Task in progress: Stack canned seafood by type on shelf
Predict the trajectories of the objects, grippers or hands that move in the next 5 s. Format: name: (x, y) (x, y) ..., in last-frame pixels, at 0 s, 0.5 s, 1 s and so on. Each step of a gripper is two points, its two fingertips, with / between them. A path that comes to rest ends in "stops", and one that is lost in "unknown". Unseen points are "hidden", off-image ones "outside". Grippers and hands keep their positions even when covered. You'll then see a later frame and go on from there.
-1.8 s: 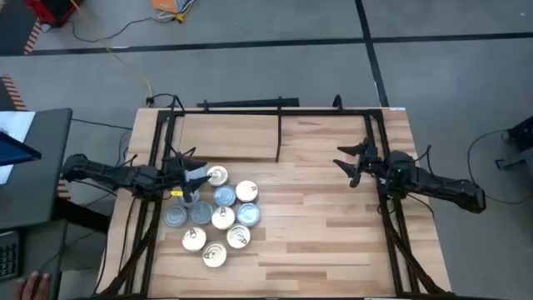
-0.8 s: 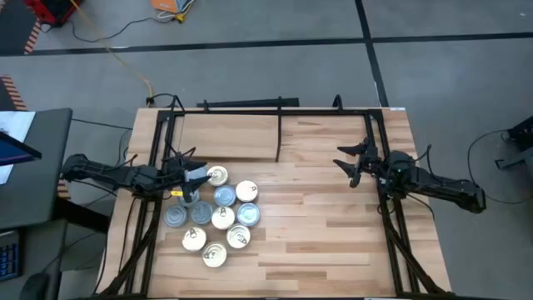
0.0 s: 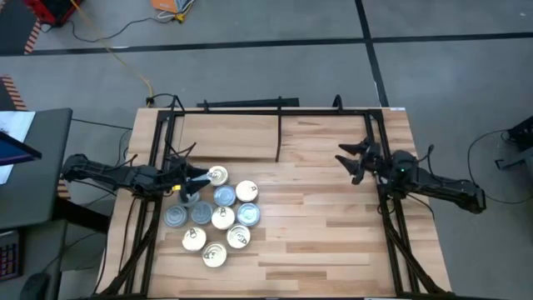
robot's left gripper: (210, 171)/(211, 181) (208, 167)/(211, 175) (210, 184)/(205, 199) (219, 171)/(220, 186) (238, 180)/(239, 196) (251, 181)/(251, 196) (257, 175)/(255, 188) (258, 176)/(258, 188) (263, 179)/(261, 191) (268, 178)/(266, 190) (270, 170)/(272, 182)
robot's right gripper: (335, 156)/(338, 145) (339, 152)/(340, 143) (337, 156)/(336, 148) (323, 174)/(321, 163) (308, 192)/(309, 179) (299, 201)/(301, 188) (306, 203)/(307, 189) (303, 203)/(304, 189) (304, 209)/(305, 194) stops

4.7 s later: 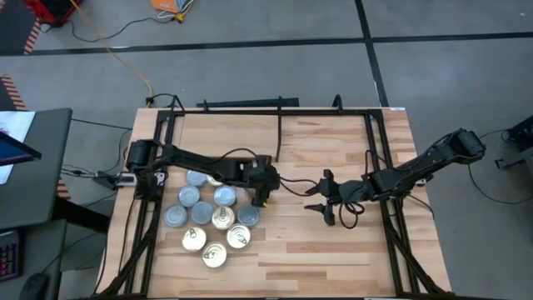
gold pull-tab can: (247, 190) (247, 188) (247, 185) (243, 175) (238, 163) (224, 144) (211, 133) (208, 131) (215, 134) (232, 139) (241, 139)
robot's left gripper: (275, 176)/(273, 187) (260, 171)/(264, 184) (250, 171)/(259, 190) (244, 179)/(251, 194) (240, 172)/(243, 181) (219, 144)/(225, 148) (204, 136)/(214, 141) (202, 131)/(215, 137) (209, 134)/(217, 138) (230, 139)/(235, 141) (236, 139)/(243, 141)

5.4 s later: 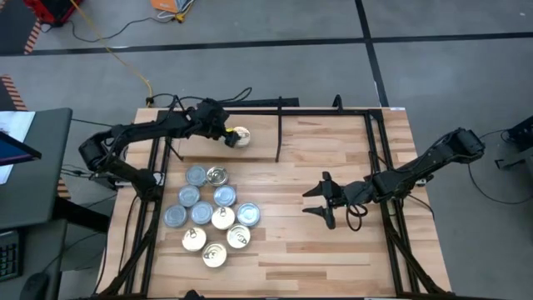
robot's left gripper: (229, 130)/(240, 137) (239, 121)/(246, 139) (221, 166)/(223, 186) (205, 211)/(199, 231) (192, 209)/(183, 228) (189, 209)/(178, 228) (188, 207)/(178, 226) (187, 207)/(177, 226) (188, 202)/(180, 221) (191, 203)/(184, 222) (197, 207)/(194, 225)
robot's right gripper: (303, 211)/(303, 196) (299, 196)/(301, 184) (274, 180)/(279, 169) (234, 185)/(239, 173) (226, 178)/(233, 169) (226, 173)/(233, 164) (223, 172)/(229, 159) (223, 192)/(229, 180) (222, 196)/(229, 184) (223, 202)/(229, 189) (241, 209)/(245, 195)

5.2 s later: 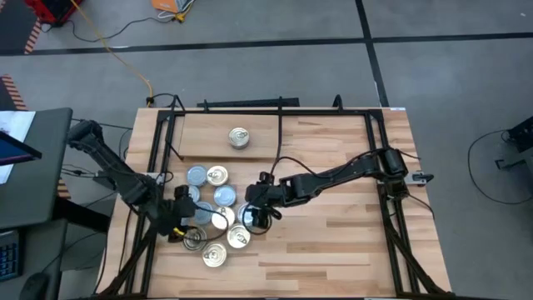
robot's left gripper: (200, 210)/(199, 227) (200, 220)/(199, 237) (196, 234)/(192, 251) (207, 223)/(205, 241) (213, 228)/(210, 247) (218, 216)/(219, 234) (218, 235)/(212, 254) (210, 227)/(203, 245) stops
robot's right gripper: (247, 211)/(250, 196) (260, 209)/(263, 195) (261, 209)/(266, 195) (257, 206)/(262, 193) (259, 202)/(266, 191) (260, 210)/(268, 198) (256, 213)/(264, 202) (264, 210)/(272, 199) (266, 208)/(274, 197) (261, 216)/(268, 203) (262, 215)/(269, 203)

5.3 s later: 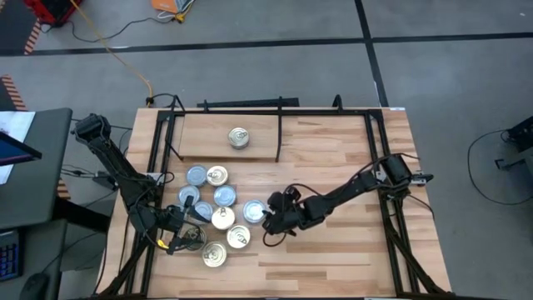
silver-blue can: (255, 212) (262, 211) (268, 210) (265, 206) (261, 199) (261, 198) (261, 198) (258, 199) (253, 202) stops
robot's right gripper: (267, 211)/(276, 201) (270, 209)/(279, 199) (274, 211)/(283, 201) (271, 211)/(280, 200) (266, 204)/(274, 193) (265, 204)/(274, 193) (265, 203)/(274, 192) (265, 205)/(274, 193) (261, 202)/(268, 189) (253, 210)/(254, 194) (250, 206)/(250, 184)

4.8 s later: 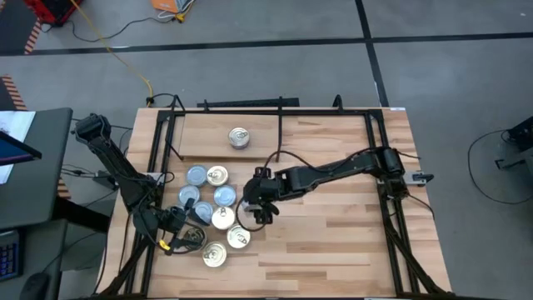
silver-blue can: (252, 203) (252, 203) (253, 203) (253, 203) (252, 201) (240, 185) (220, 152) (214, 138) stops
robot's left gripper: (209, 227)/(202, 245) (211, 220)/(206, 238) (226, 194)/(228, 210) (248, 188)/(251, 205) (250, 191)/(255, 209) (241, 187)/(242, 194) (209, 142)/(214, 146) (209, 137)/(214, 139) (202, 128)/(214, 134) (218, 149)/(222, 164) (213, 192)/(212, 207)
robot's right gripper: (250, 209)/(251, 187) (251, 209)/(251, 188) (274, 200)/(275, 180) (284, 191)/(286, 175) (282, 196)/(286, 179) (282, 196)/(286, 179) (273, 195)/(277, 178) (268, 200)/(271, 182) (269, 200)/(271, 182) (259, 204)/(262, 187) (239, 207)/(244, 191)

